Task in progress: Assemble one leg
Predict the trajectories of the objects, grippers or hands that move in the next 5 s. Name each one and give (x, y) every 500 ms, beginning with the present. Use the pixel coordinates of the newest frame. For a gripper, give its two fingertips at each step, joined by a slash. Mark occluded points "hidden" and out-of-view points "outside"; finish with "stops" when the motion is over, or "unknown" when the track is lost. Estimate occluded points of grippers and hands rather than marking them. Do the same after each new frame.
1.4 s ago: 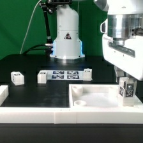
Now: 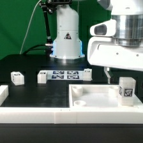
gripper: (115, 84)/(142, 88) (113, 86)/(140, 86) (120, 86)/(132, 86) (121, 86)/(133, 87) (123, 85)/(133, 88) (126, 85)/(130, 89) (122, 83)/(134, 91) (117, 84)/(141, 90) (116, 85)/outside (120, 86)/(138, 87) (121, 87)/(133, 88)

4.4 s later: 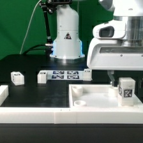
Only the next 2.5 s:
gripper: (117, 86)/(141, 87) (121, 87)/(134, 87) (122, 86)/(133, 88) (124, 85)/(130, 89) (127, 85)/(127, 89) (126, 85)/(126, 89)

